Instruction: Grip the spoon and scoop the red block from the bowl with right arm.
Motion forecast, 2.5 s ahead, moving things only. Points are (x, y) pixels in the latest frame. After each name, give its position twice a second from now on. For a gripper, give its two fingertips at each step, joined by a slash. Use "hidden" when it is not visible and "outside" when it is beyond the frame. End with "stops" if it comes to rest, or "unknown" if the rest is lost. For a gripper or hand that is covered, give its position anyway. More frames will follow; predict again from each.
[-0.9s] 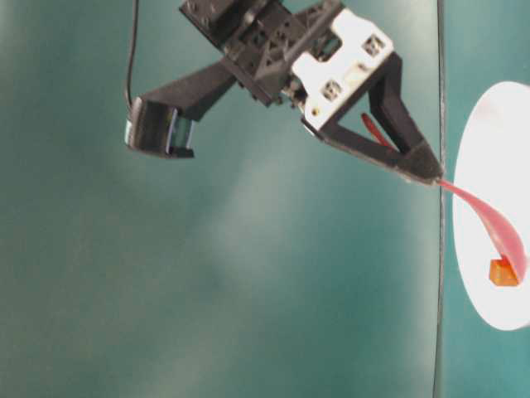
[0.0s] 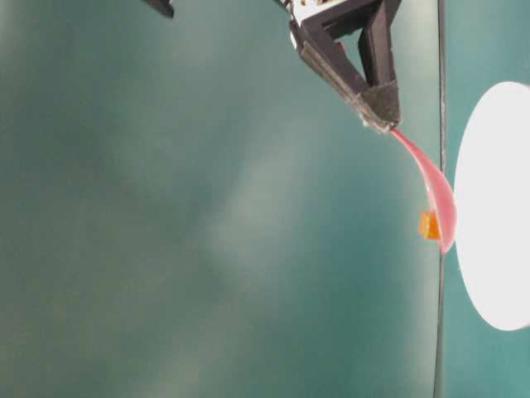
red plastic spoon: (410, 151) (426, 144) (414, 149) (370, 151) (319, 152) (267, 153)
small orange-red block: (431, 226) (445, 220) (430, 224) (386, 225) (334, 225) (283, 225)
black robot gripper: (397, 124)/(387, 132) (415, 117)/(402, 124) (405, 121)/(393, 128) (362, 123)/(350, 130) (311, 124)/(298, 130) (260, 126)/(247, 131)

